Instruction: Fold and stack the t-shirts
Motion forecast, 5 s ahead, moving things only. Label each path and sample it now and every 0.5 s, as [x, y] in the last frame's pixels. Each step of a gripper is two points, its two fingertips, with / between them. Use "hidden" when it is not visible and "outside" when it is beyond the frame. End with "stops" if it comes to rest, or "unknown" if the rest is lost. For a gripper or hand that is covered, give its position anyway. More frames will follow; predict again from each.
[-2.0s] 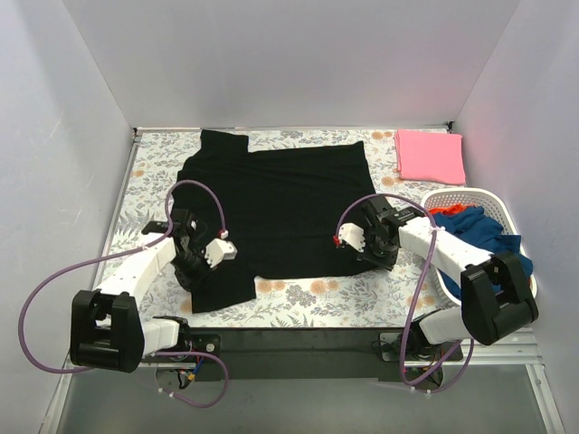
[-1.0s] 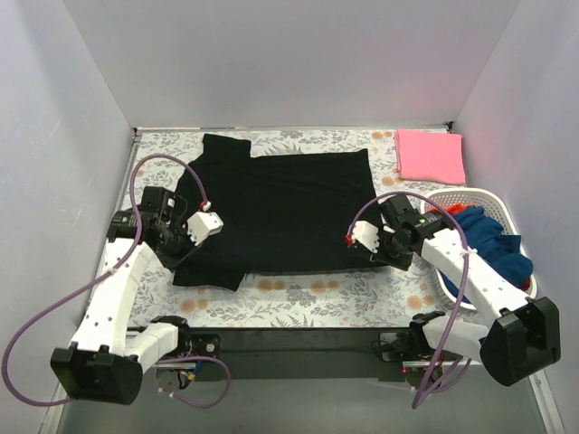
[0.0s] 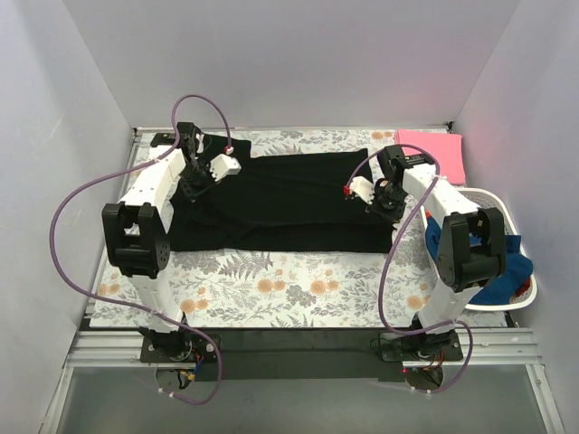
robot's left gripper: [201, 202]/[202, 204] [203, 197]/[204, 198] [204, 196]/[204, 198] [204, 196]/[205, 198] [203, 192]/[208, 201] [166, 215]/[178, 219] [179, 208]/[191, 210] [181, 225]/[192, 226] [184, 224]/[193, 224] [192, 223]/[194, 223] [183, 221]/[184, 222]
robot's right gripper: [388, 225]/[388, 225] [387, 221]/[387, 221] [386, 219]/[386, 219] [386, 220]/[386, 220] [384, 225]/[387, 217] [396, 239]/[408, 231] [388, 234]/[398, 232] [387, 242]/[397, 239] [388, 245]/[396, 243] [388, 246]/[391, 246] [390, 246]/[390, 246]

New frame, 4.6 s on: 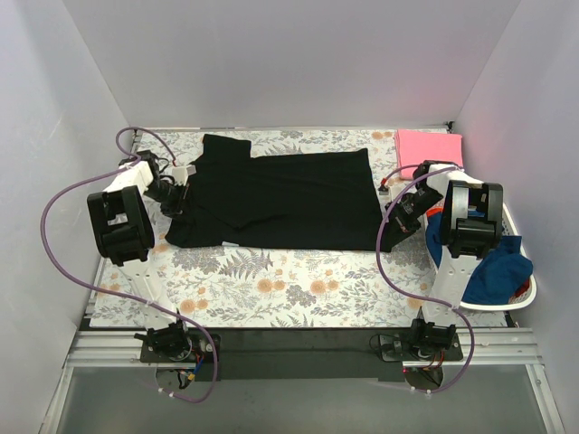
robot's left gripper: [193, 223]/[194, 223] [179, 231]/[180, 231] [181, 256]/[186, 257] [178, 220]/[187, 220] [190, 225]/[201, 224] [195, 227]/[206, 226] [197, 227]/[206, 226] [189, 229]/[200, 228] [189, 230]/[199, 229] [190, 232]/[198, 230] [193, 233]/[195, 233]
robot's right gripper: [389, 246]/[389, 246] [390, 244]/[390, 244] [391, 245]/[391, 245] [392, 223]/[398, 219] [373, 225]/[380, 216] [378, 228]/[383, 222] [381, 227]/[383, 224] stops

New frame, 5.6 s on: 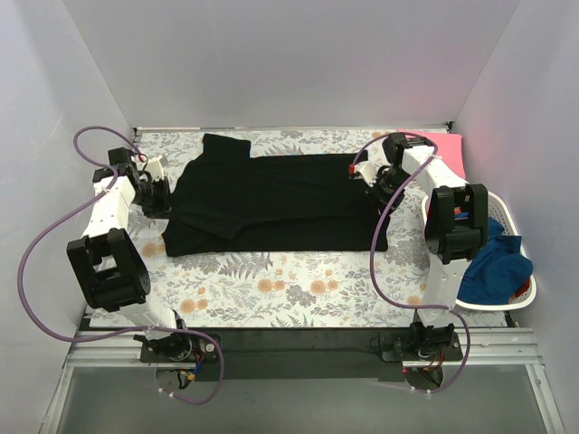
robot's left gripper: [178, 217]/[180, 217] [183, 228]/[184, 227] [185, 226]/[189, 225] [186, 221]/[188, 221] [183, 221]/[188, 219] [184, 224]/[188, 222] [185, 224]/[187, 224] [174, 209]/[176, 209] [172, 203]/[174, 202] [179, 202]/[181, 201] [188, 200]/[192, 197]

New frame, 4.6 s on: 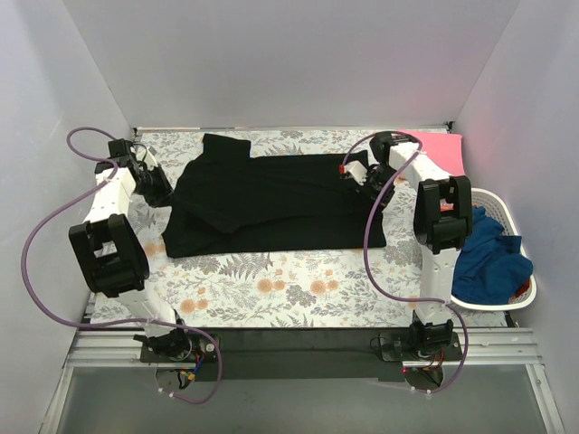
robot's left gripper: [181, 203]/[182, 202] [188, 199]/[193, 195] [218, 212]/[231, 210] [228, 227]/[239, 231] [229, 214]/[231, 215] [236, 191]/[244, 197] [195, 214]/[203, 214] [180, 247]/[188, 245] [173, 235]/[184, 232] [171, 243]/[183, 240] [178, 238]/[188, 236]
robot's right gripper: [377, 215]/[377, 215] [374, 217]/[381, 208] [371, 233]/[372, 231] [369, 240]/[370, 239] [370, 242]/[371, 241] [371, 244]/[371, 243] [370, 244]/[370, 244] [373, 249]/[373, 249] [376, 251]/[378, 249] stops

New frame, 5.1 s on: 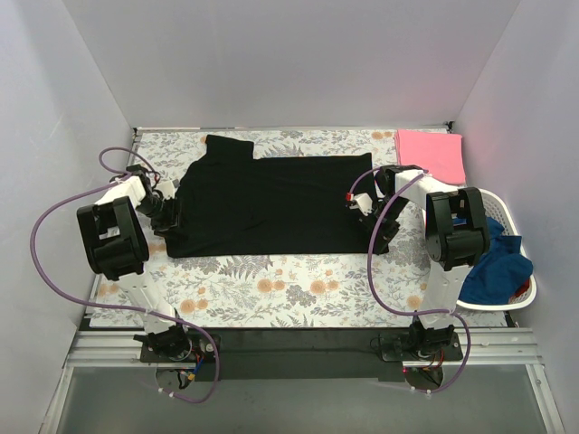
black t-shirt: [273, 203] [273, 203] [273, 203] [273, 203] [273, 203] [277, 216] [279, 223] stops
robot's left gripper: [179, 238]/[189, 236] [184, 236]/[186, 235] [182, 224]/[183, 224] [181, 228]/[188, 227] [182, 218]/[188, 217] [189, 252]/[192, 251] [180, 236]/[193, 234] [185, 158]/[197, 155] [205, 167]/[219, 165] [202, 167]/[215, 164] [202, 163]/[216, 161]
robot's right gripper: [377, 253]/[379, 252] [378, 253]/[379, 252] [378, 253]/[379, 252] [378, 252]/[379, 251] [375, 240]/[376, 240] [379, 250]/[379, 250] [377, 240]/[382, 236] [368, 167]/[375, 161] [367, 163]/[378, 155] [366, 173]/[377, 168] [372, 170]/[372, 170]

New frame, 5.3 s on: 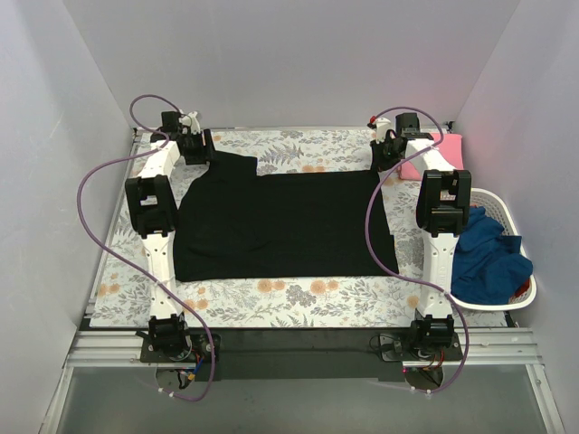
black t-shirt: [279, 223] [279, 223] [279, 223] [279, 222] [281, 223] [281, 229] [282, 238] stops
robot's left gripper: [207, 162]/[221, 160] [218, 162]/[219, 161] [217, 159]/[218, 159] [216, 157]/[217, 157] [209, 163]/[210, 163] [207, 176]/[208, 176] [206, 207]/[207, 207] [205, 225]/[206, 226] [204, 219]/[205, 220] [204, 230]/[205, 231] [199, 229]/[206, 232]
robot's right gripper: [371, 171]/[371, 171] [370, 173]/[370, 173] [374, 173]/[374, 173] [379, 167]/[379, 167] [383, 173]/[383, 173] [385, 184]/[385, 184] [384, 206]/[384, 206] [383, 216]/[383, 216] [384, 208]/[384, 208] [385, 212]/[385, 212] [387, 219]/[390, 216]

